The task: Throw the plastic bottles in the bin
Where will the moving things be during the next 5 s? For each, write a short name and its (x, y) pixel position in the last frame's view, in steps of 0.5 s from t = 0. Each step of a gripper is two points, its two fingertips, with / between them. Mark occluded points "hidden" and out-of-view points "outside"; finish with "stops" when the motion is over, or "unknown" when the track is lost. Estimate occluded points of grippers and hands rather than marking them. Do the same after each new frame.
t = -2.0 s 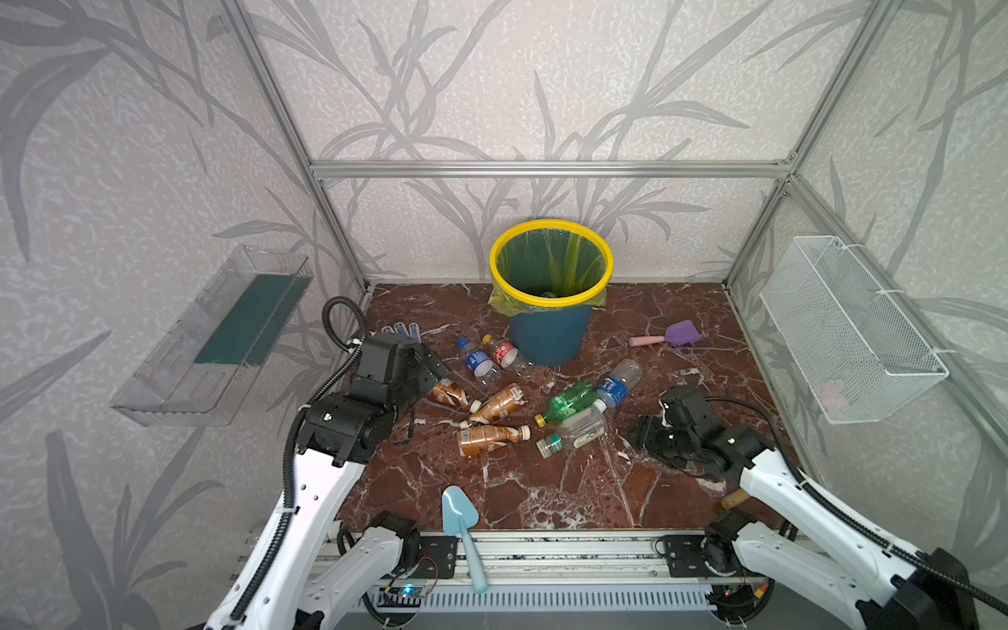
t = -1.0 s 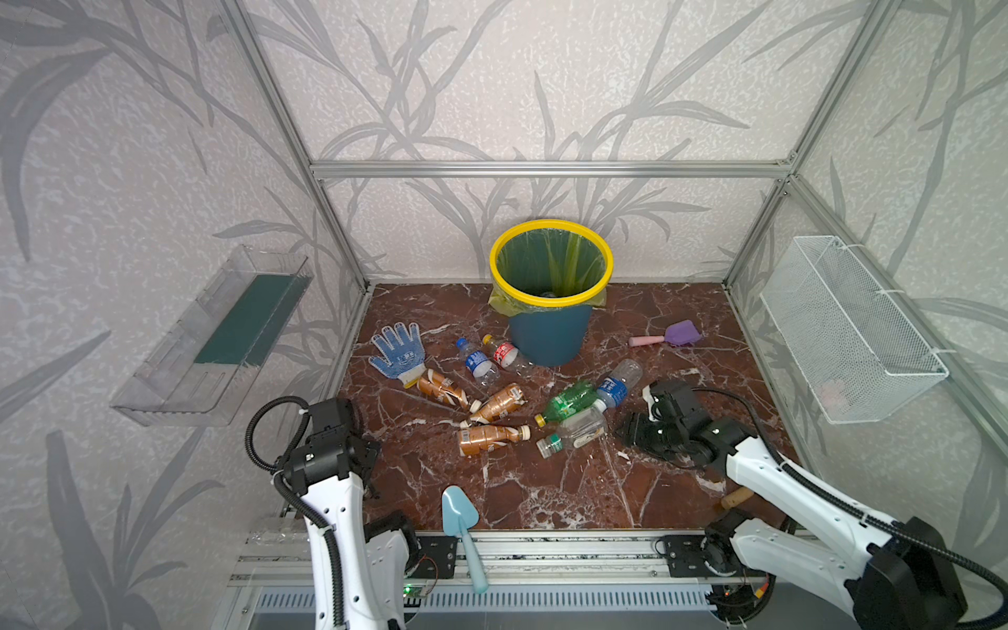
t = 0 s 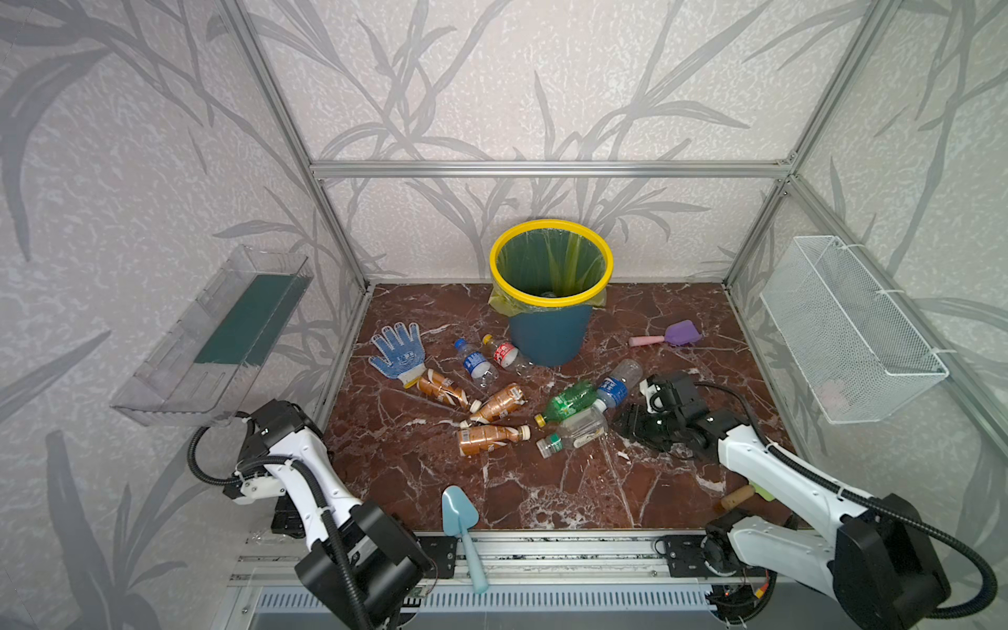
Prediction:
clear bottle with white cap: (280, 528) (280, 528) (280, 528) (280, 528) (280, 528) hidden hidden (369, 441) (405, 416) (441, 364) (524, 173)
robot's left gripper: (300, 536)/(314, 485) (287, 529)/(312, 482) (307, 548)/(322, 501) (302, 540)/(317, 491) (292, 546)/(309, 497) (305, 533)/(319, 488) (313, 504)/(321, 479) (351, 454)/(364, 435) (407, 415)/(422, 402) (440, 371)/(457, 362) (509, 178)/(543, 163)

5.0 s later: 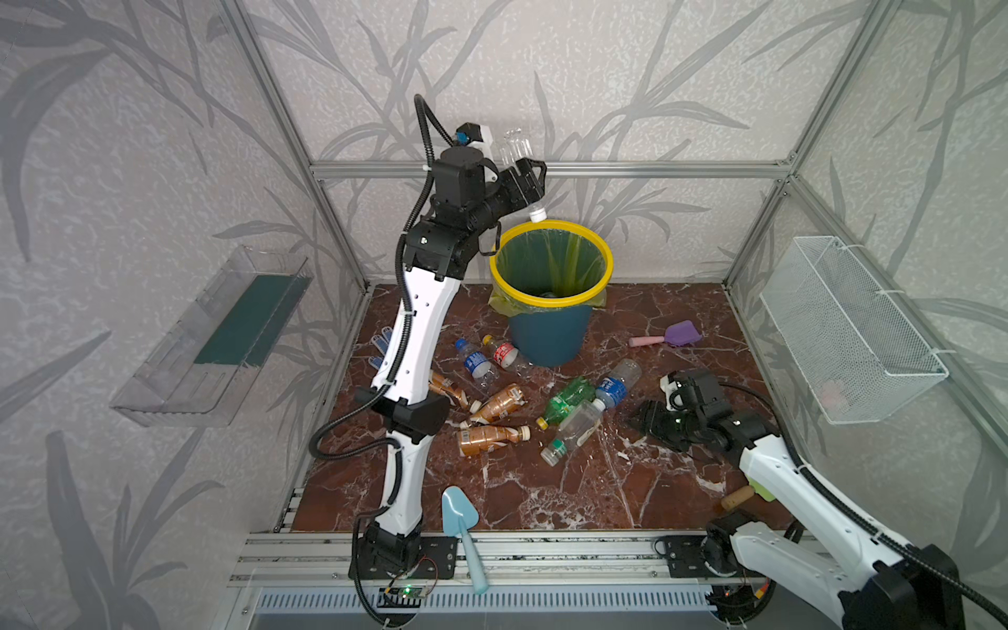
clear bottle with white cap: (524, 173) (534, 265) hidden hidden hidden hidden hidden hidden hidden hidden hidden
blue-label bottle with white cap: (617, 384) (617, 384) (617, 384) (617, 384) (620, 386) (623, 389) (637, 417) (634, 386) (581, 303) (567, 280) (570, 283)
robot's left gripper: (509, 178)/(543, 163) (483, 212)/(524, 198) (439, 341)/(477, 329) (421, 380)/(457, 363) (420, 386)/(456, 368) (418, 386)/(454, 369) (418, 389)/(453, 371) (419, 390)/(454, 372) (417, 389)/(452, 371) (414, 392)/(449, 374) (409, 414)/(442, 388)
robot's right gripper: (626, 420)/(647, 431) (633, 422)/(655, 435) (625, 417)/(647, 432) (614, 374)/(639, 394) (605, 374)/(628, 394) (612, 379)/(630, 394) (630, 398)/(650, 411) (623, 400)/(645, 410) (589, 181)/(618, 200) (623, 303)/(655, 314) (610, 405)/(639, 415)

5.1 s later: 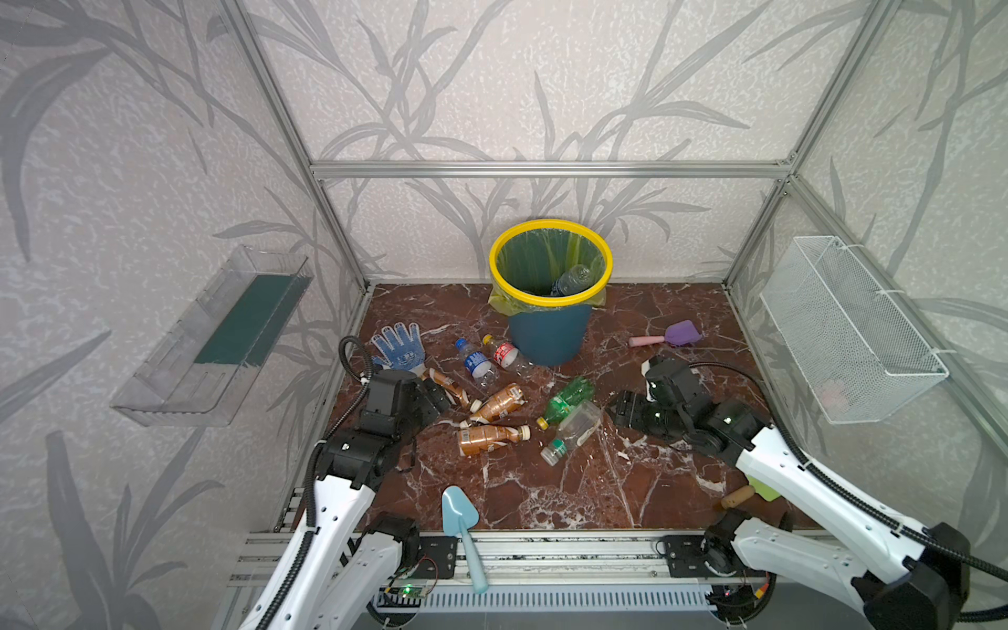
brown swirl-label coffee bottle: (446, 391) (446, 391) (446, 391) (446, 391) (445, 390) (443, 389) (441, 373) (437, 394) (463, 318) (511, 296) (554, 282)
robot's left gripper: (408, 416)/(441, 389) (412, 428)/(439, 395) (421, 412)/(443, 380) (432, 400)/(451, 370) (435, 404)/(452, 379) (433, 397)/(445, 379) (424, 374)/(436, 357) (423, 393)/(439, 379) (451, 328)/(468, 317) (466, 164)/(500, 141) (450, 317)/(484, 302)
robot's right gripper: (607, 408)/(636, 418) (590, 416)/(619, 425) (591, 415)/(619, 425) (594, 415)/(622, 425) (596, 417)/(625, 426) (596, 417)/(624, 427) (596, 417)/(624, 426) (601, 418)/(629, 427) (607, 419)/(635, 429) (628, 422)/(656, 434) (615, 429)/(644, 440)

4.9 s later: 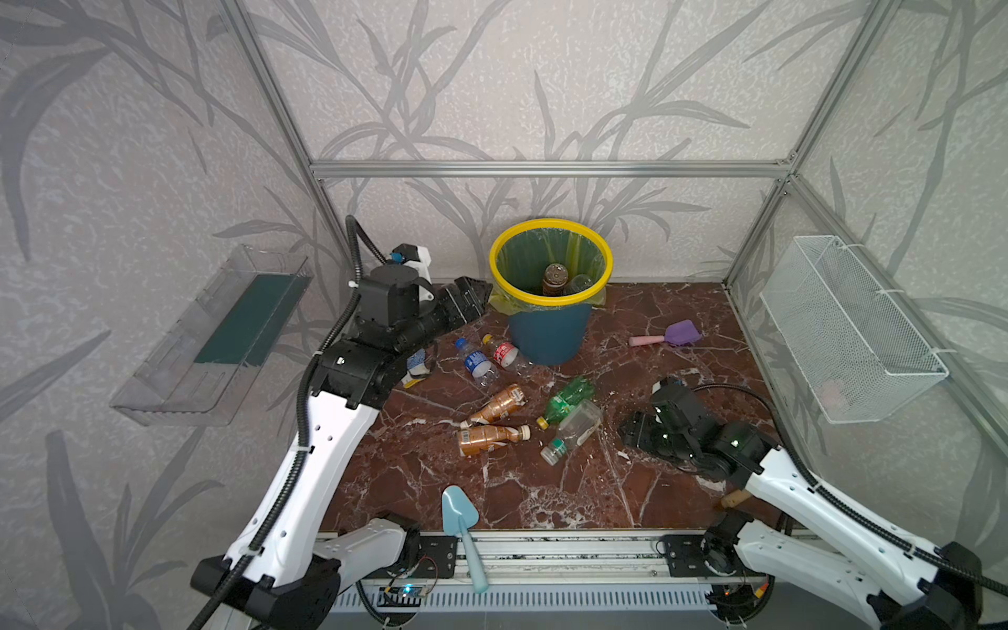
clear bottle with green label: (573, 433) (573, 433) (573, 433) (573, 433) (573, 433) (573, 433) (576, 435) (590, 447) (605, 459) (613, 468) (614, 469)
robot's left gripper: (453, 301)/(488, 286) (436, 385)/(470, 369) (423, 409)/(457, 391) (417, 412)/(451, 393) (419, 409)/(453, 390) (420, 409)/(454, 390) (422, 407)/(456, 389) stops
robot's right gripper: (618, 428)/(647, 440) (593, 436)/(622, 448) (585, 436)/(616, 450) (579, 427)/(609, 443) (569, 420)/(603, 440) (566, 413)/(597, 432) (568, 411)/(595, 429) (583, 419)/(607, 434) (601, 435)/(628, 448) (601, 450)/(633, 460) (605, 447)/(636, 457)

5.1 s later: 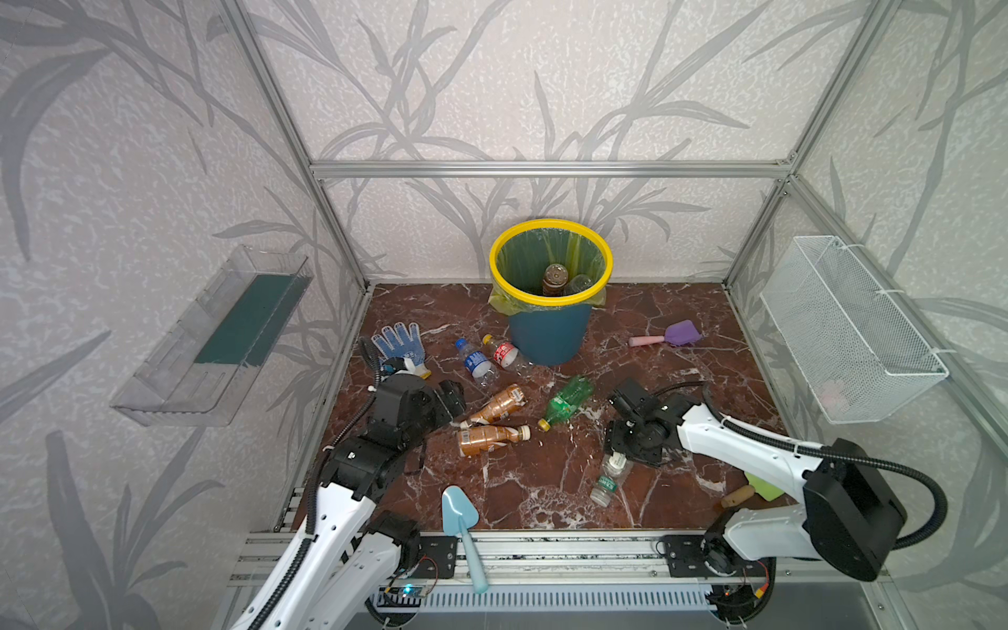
clear bottle with green label: (614, 469) (622, 474) (628, 464) (616, 355) (584, 235) (561, 271) (556, 279) stops
robot's left gripper: (428, 405)/(461, 386) (428, 405)/(461, 386) (428, 405)/(461, 386) (428, 406)/(461, 387) (426, 407)/(458, 387) (426, 410)/(459, 390) (442, 421)/(475, 403) (452, 422)/(484, 416) (457, 417)/(490, 422) (463, 425)/(496, 432) (474, 430)/(505, 439)
robot's right gripper: (606, 449)/(636, 458) (610, 452)/(633, 459) (618, 448)/(639, 455) (621, 356)/(640, 365) (598, 220)/(630, 242) (637, 330)/(668, 348) (612, 414)/(643, 429) (603, 425)/(633, 439) stops

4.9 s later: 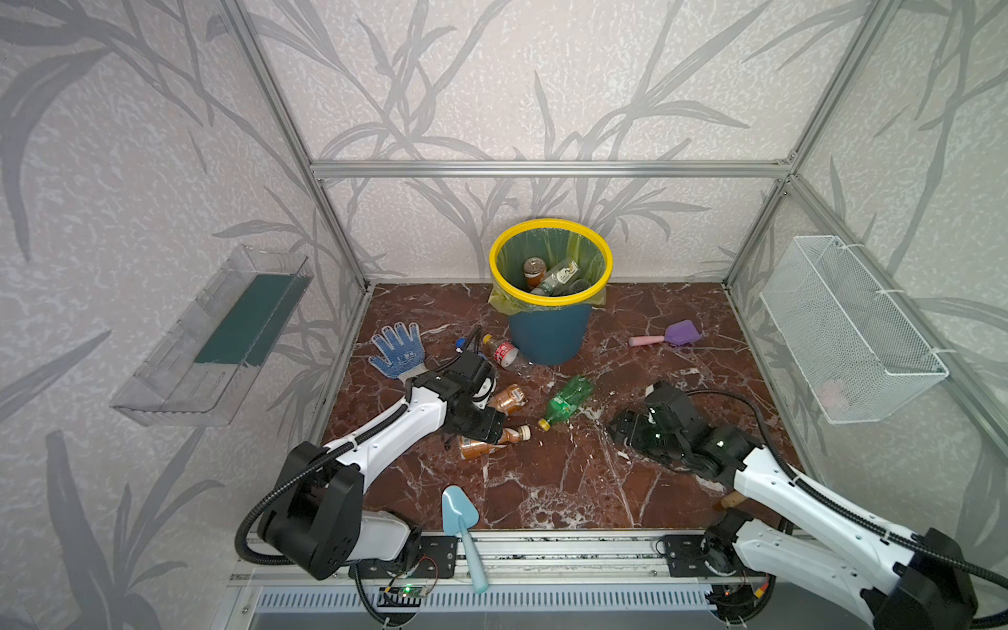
brown coffee bottle: (491, 441) (495, 452) (500, 458) (500, 463) (496, 461) (500, 419) (519, 328) (541, 285) (556, 257) stops
robot's left gripper: (470, 428)/(502, 436) (479, 441)/(511, 450) (479, 457)/(513, 463) (490, 467)/(517, 472) (485, 471)/(510, 473) (486, 447)/(508, 447) (514, 267)/(546, 265) (494, 218)/(538, 209) (471, 343)/(506, 337) (449, 402)/(484, 393) (446, 417)/(478, 406)
robot's right gripper: (608, 427)/(638, 442) (608, 428)/(638, 443) (608, 429)/(638, 443) (609, 428)/(639, 443) (610, 429)/(640, 443) (609, 430)/(639, 445) (610, 429)/(640, 444) (624, 430)/(655, 445) (610, 430)/(645, 448) (598, 429)/(634, 446) (578, 407)/(608, 422)

